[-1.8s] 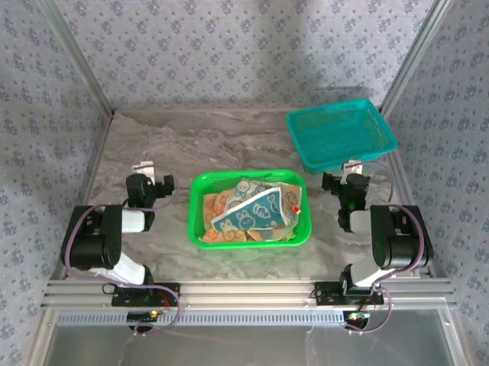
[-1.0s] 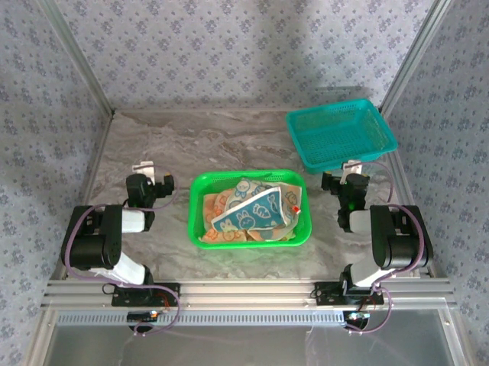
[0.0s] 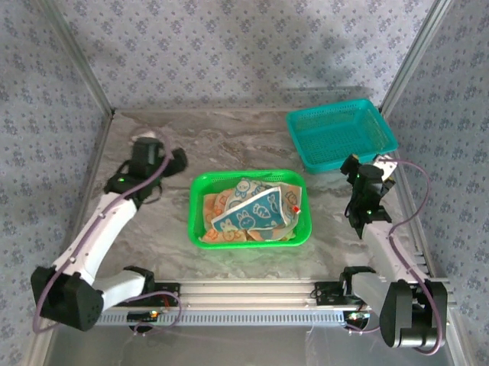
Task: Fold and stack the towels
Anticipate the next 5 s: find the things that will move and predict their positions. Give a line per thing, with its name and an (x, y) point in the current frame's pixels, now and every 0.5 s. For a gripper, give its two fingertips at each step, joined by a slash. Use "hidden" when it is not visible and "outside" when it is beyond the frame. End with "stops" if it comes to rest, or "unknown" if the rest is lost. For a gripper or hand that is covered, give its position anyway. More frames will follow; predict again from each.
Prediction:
green plastic basket: (250, 208) (250, 209) (226, 192) (177, 155) (154, 138) (145, 138) stops
blue rabbit-print towel: (258, 210) (258, 209) (233, 192) (182, 153) (159, 135) (151, 134) (152, 134) (159, 137) (193, 156) (226, 175) (246, 195)
orange patterned towel: (245, 217) (245, 217) (221, 200) (173, 163) (152, 145) (143, 144) stops
robot's left gripper: (150, 165)/(177, 155) (226, 210)/(249, 217) (204, 197)/(226, 198) (149, 166)/(170, 161) (128, 150)/(148, 145) (130, 138)/(150, 132) (154, 131)/(166, 126) (158, 119)/(158, 119) (158, 53)/(158, 53) (218, 78)/(218, 78) (260, 167)/(267, 169)
robot's right gripper: (356, 158)/(381, 174) (344, 160)/(369, 173) (324, 162)/(351, 170) (302, 161)/(330, 164) (296, 160)/(324, 162) (292, 161)/(319, 162) (289, 161)/(317, 162) (289, 161)/(316, 162) (289, 156)/(318, 157) (294, 157)/(323, 159) (305, 162)/(334, 165)

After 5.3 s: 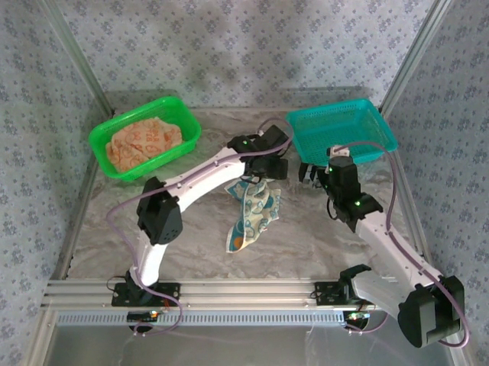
blue rabbit-print towel: (253, 207) (253, 207) (253, 207) (253, 205) (248, 202) (248, 202) (248, 202) (248, 203) (246, 198) (234, 168) (227, 145)
robot's left gripper: (257, 170)/(279, 171) (214, 187)/(224, 184) (221, 190)/(229, 187) (224, 189)/(227, 188) (214, 194)/(214, 194) (214, 194)/(214, 194) (214, 193)/(214, 193) (214, 194)/(214, 194) (213, 185)/(213, 185) (198, 124)/(198, 124) (183, 93)/(183, 93)
robot's right gripper: (306, 165)/(334, 169) (283, 168)/(308, 168) (282, 168)/(308, 167) (283, 168)/(309, 167) (273, 166)/(286, 166) (251, 154)/(262, 154) (244, 155)/(254, 154) (248, 152)/(251, 152) (251, 151)/(251, 151) (259, 100)/(259, 100) (265, 85)/(266, 85)

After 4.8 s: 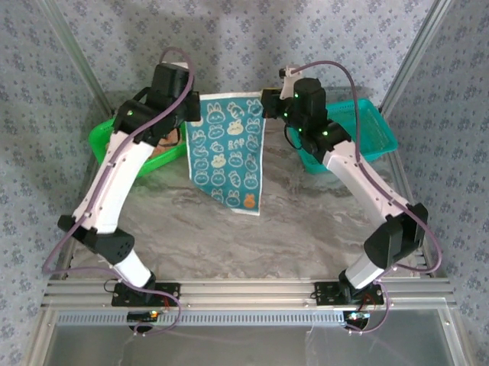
blue rabbit-print towel: (226, 150) (228, 138) (229, 124) (231, 147) (237, 162) (244, 174) (248, 182) (248, 194) (247, 182) (248, 185) (249, 197)
robot's left gripper: (186, 102)/(186, 102) (179, 86)/(179, 86) (180, 69)/(180, 69) (175, 101)/(175, 101) (179, 120)/(179, 120) (200, 117)/(200, 117) (208, 135)/(208, 135) (210, 157)/(210, 157) (207, 129)/(207, 129) (209, 136)/(209, 136) (212, 161)/(212, 161)
robot's right gripper: (264, 91)/(264, 91) (268, 76)/(268, 76) (274, 60)/(274, 60) (286, 89)/(287, 89) (287, 114)/(287, 114) (279, 111)/(279, 111) (277, 123)/(277, 123) (280, 155)/(280, 155) (276, 139)/(276, 139) (280, 133)/(280, 133) (284, 159)/(284, 159)

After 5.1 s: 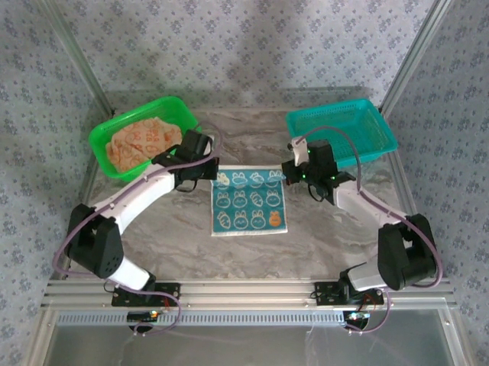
blue rabbit-print towel: (249, 200) (249, 201) (249, 202) (249, 203) (249, 203) (249, 204) (249, 204) (249, 204) (249, 204) (248, 205) (242, 214)
robot's left gripper: (212, 168)/(212, 168) (212, 184)/(212, 184) (213, 198)/(213, 198) (212, 203)/(212, 203) (214, 209)/(214, 209) (209, 217)/(222, 217) (205, 208)/(219, 207) (206, 216)/(219, 216) (202, 224)/(215, 224) (222, 208)/(223, 208) (215, 222)/(215, 222)
robot's right gripper: (284, 164)/(284, 164) (283, 184)/(283, 184) (284, 196)/(284, 196) (282, 202)/(282, 202) (283, 207)/(283, 207) (279, 211)/(289, 209) (275, 203)/(284, 202) (279, 212)/(287, 211) (284, 220)/(292, 219) (274, 213)/(276, 213) (266, 222)/(267, 221)

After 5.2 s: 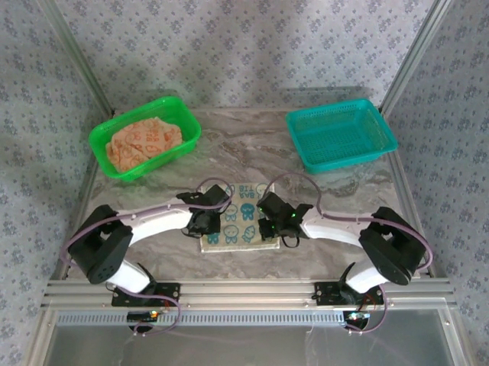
robot's left gripper: (208, 228)/(209, 228) (209, 192)/(209, 192) (204, 190)/(204, 190) (205, 192)/(205, 192) (201, 186)/(206, 185) stops
robot's right gripper: (265, 228)/(266, 228) (263, 195)/(263, 195) (265, 186)/(265, 186) (268, 183)/(268, 183) (268, 178)/(272, 178) (270, 176)/(277, 177) (269, 179)/(276, 179) (274, 179)/(274, 179) (266, 177)/(272, 178) stops

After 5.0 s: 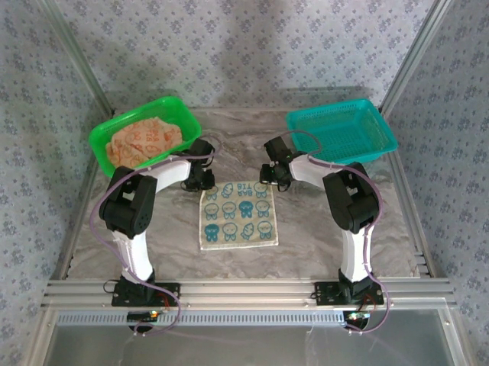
blue rabbit-print towel: (238, 215) (238, 215) (238, 215) (238, 217) (239, 222) (239, 226) (239, 231) stops
robot's left gripper: (204, 187)/(207, 187) (204, 187)/(207, 187) (206, 186)/(206, 186) (202, 188)/(202, 188) (204, 199)/(204, 199) (206, 211)/(206, 211) (202, 224)/(202, 224) (205, 233)/(205, 233) (199, 239)/(214, 241) (197, 244)/(208, 243) (200, 251)/(207, 248)
robot's right gripper: (265, 179)/(273, 180) (269, 180)/(272, 180) (271, 180)/(271, 180) (271, 181)/(271, 181) (272, 195)/(272, 195) (276, 208)/(276, 208) (277, 221)/(278, 221) (279, 223)/(279, 223) (274, 227)/(285, 225) (275, 225)/(284, 224) (275, 232)/(283, 232)

